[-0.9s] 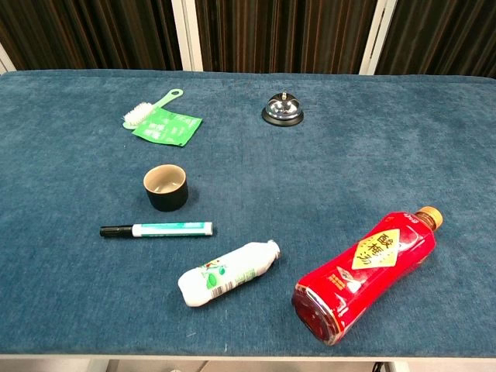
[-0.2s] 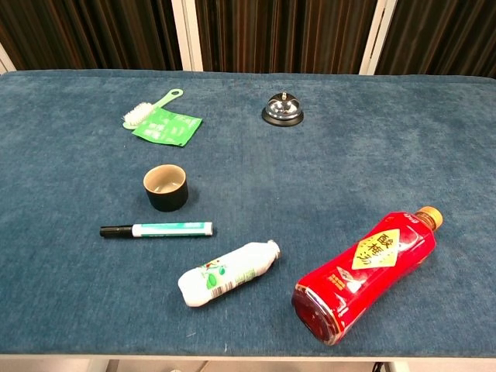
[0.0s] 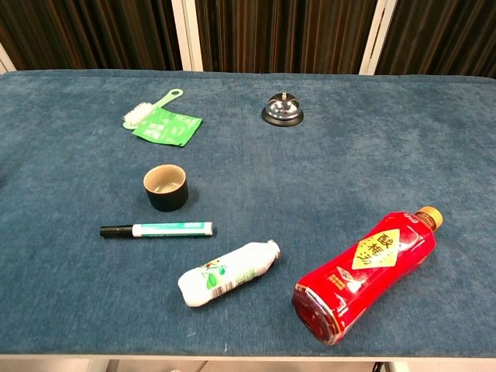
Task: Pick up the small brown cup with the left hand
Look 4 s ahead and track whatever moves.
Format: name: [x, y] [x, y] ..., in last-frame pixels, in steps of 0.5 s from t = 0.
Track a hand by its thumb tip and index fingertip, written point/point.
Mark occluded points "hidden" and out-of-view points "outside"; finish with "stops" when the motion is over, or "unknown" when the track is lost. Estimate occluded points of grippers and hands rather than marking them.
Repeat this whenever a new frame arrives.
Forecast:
small brown cup: [166, 188] [166, 188] [166, 188] [166, 188] [166, 188] [166, 188] [164, 186] [156, 170] [150, 110]
left robot hand: outside [54, 190]/[75, 103] [129, 212]/[153, 137] [157, 215]/[180, 154] [174, 214]/[194, 164] [175, 205]/[191, 167] [172, 204]/[185, 169] [164, 189]/[176, 157] [156, 134]/[175, 98]

